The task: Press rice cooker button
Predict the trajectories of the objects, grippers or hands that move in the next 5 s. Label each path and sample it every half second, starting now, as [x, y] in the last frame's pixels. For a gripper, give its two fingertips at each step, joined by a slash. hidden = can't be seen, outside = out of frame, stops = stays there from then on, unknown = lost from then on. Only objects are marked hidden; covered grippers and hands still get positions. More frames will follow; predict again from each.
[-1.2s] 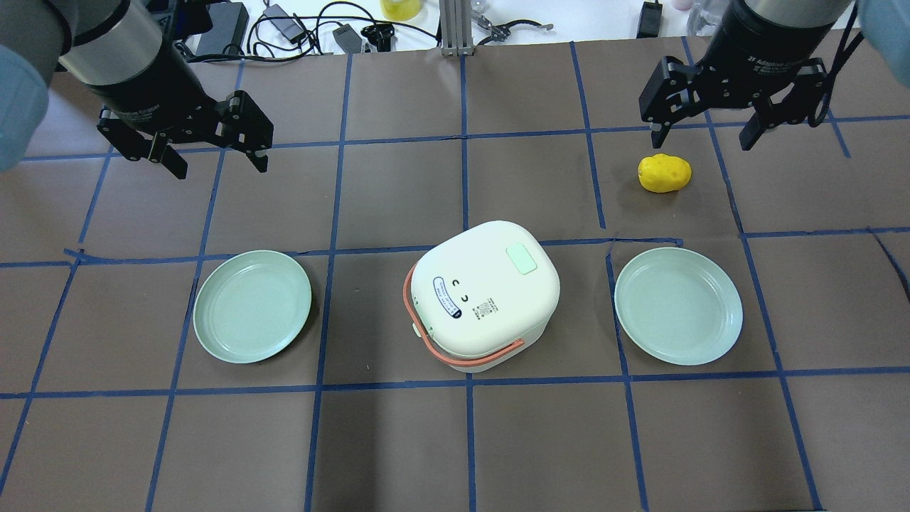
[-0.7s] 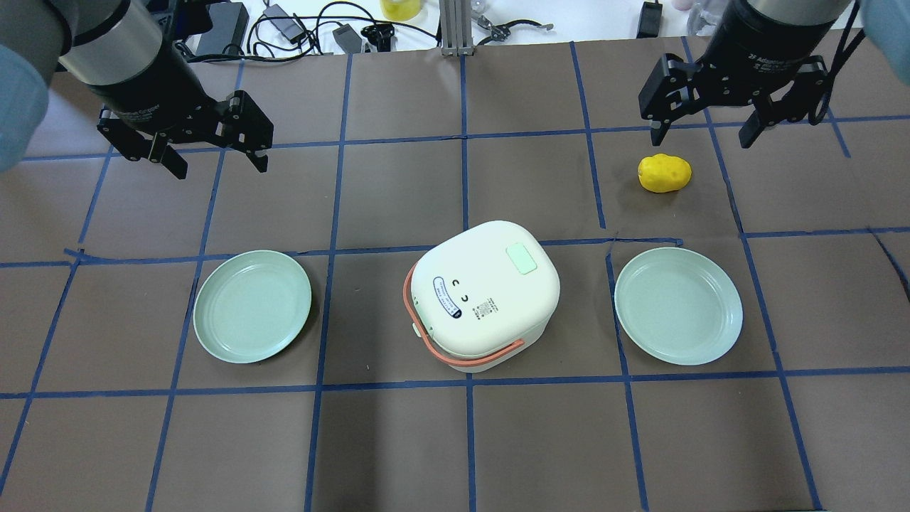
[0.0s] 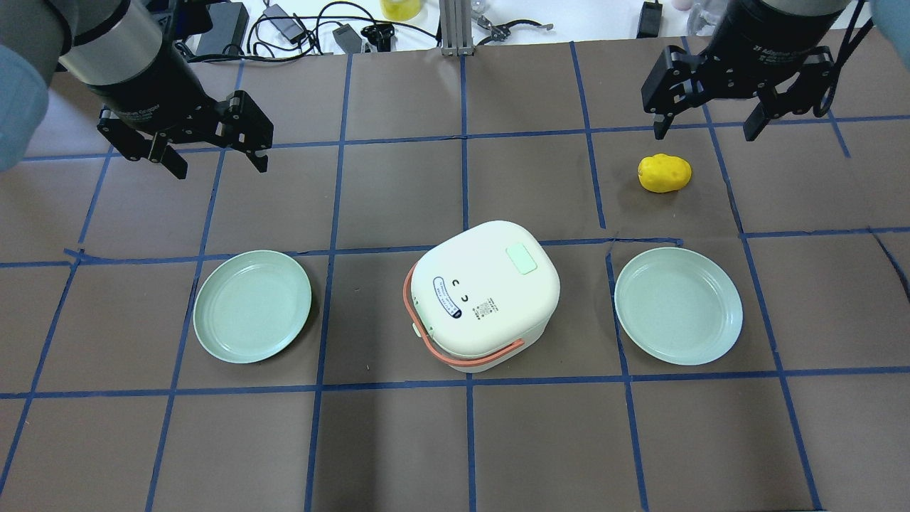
robot's right gripper: [661, 132]/[745, 133] [662, 136]/[744, 138] [661, 135]/[744, 137] [658, 137]/[727, 139] [635, 165]/[638, 165] [576, 196]/[576, 196] [540, 221]/[540, 221] [536, 241]/[536, 241] [530, 247]/[530, 247] stops

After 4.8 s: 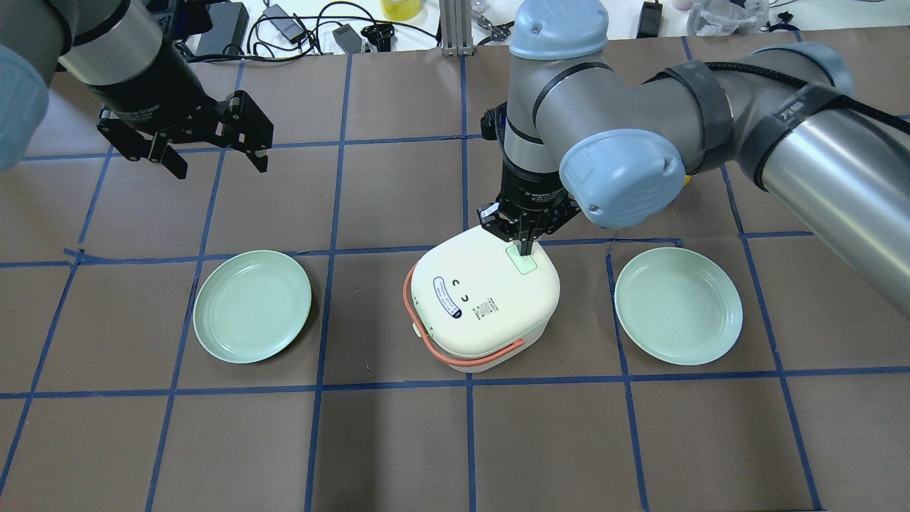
white rice cooker lid: [485, 287] [485, 287] [485, 287] [485, 287] [486, 287] [478, 277] [456, 278] [431, 282] stops
robot's right gripper: [525, 249]/[525, 249] [526, 250]/[526, 250] [525, 251]/[525, 251] [525, 255]/[525, 255] [524, 248]/[524, 248] [510, 200]/[535, 196] [529, 148]/[605, 135] [608, 124]/[687, 118] [652, 111]/[733, 108] stops

